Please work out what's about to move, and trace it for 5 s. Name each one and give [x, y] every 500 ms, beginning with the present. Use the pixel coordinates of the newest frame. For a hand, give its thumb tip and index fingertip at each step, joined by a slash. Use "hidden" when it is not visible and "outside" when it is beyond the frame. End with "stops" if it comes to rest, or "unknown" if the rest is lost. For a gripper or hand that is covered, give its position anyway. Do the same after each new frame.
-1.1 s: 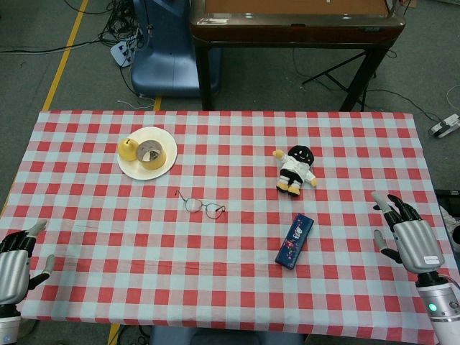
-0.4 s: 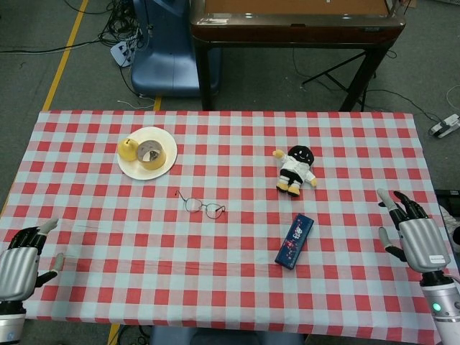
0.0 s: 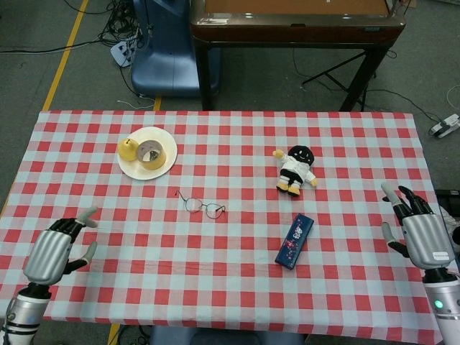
wire-frame eyeglasses: [202, 206] [202, 206] [202, 206] [202, 206] [202, 206] [202, 206] [199, 207] [191, 208] stops
left robot hand: [94, 243]/[96, 208] [168, 248]/[184, 213] [208, 250]/[230, 219] [217, 243]/[237, 213] [217, 235]/[233, 205] [203, 233]/[218, 202] [194, 234]/[207, 204] [182, 235]/[194, 205] [155, 234]/[166, 204] [154, 218]/[159, 185] [172, 218]/[179, 189]
right robot hand: [385, 224]/[383, 184] [390, 224]/[389, 183] [387, 223]/[386, 183] [390, 223]/[390, 184] [392, 224]/[391, 184] [391, 224]/[390, 185] [393, 225]/[391, 186] [393, 226]/[392, 186] [392, 226]/[391, 186] [395, 226]/[394, 187] [397, 227]/[397, 187]

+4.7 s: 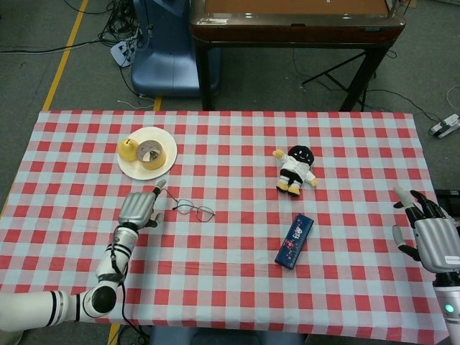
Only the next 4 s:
left robot hand: [160, 214]/[165, 180] [180, 220]/[189, 194] [192, 228]/[205, 205] [197, 234]/[209, 212] [191, 229]/[201, 206] [184, 226]/[192, 202] [174, 216]/[182, 191] [125, 222]/[129, 192] [79, 230]/[78, 196]
right robot hand: [395, 226]/[395, 187] [397, 227]/[398, 188] [399, 229]/[400, 189] [401, 230]/[402, 189] [400, 229]/[402, 190] [399, 229]/[401, 190] [400, 230]/[402, 190] [392, 230]/[392, 191] [385, 231]/[382, 193]

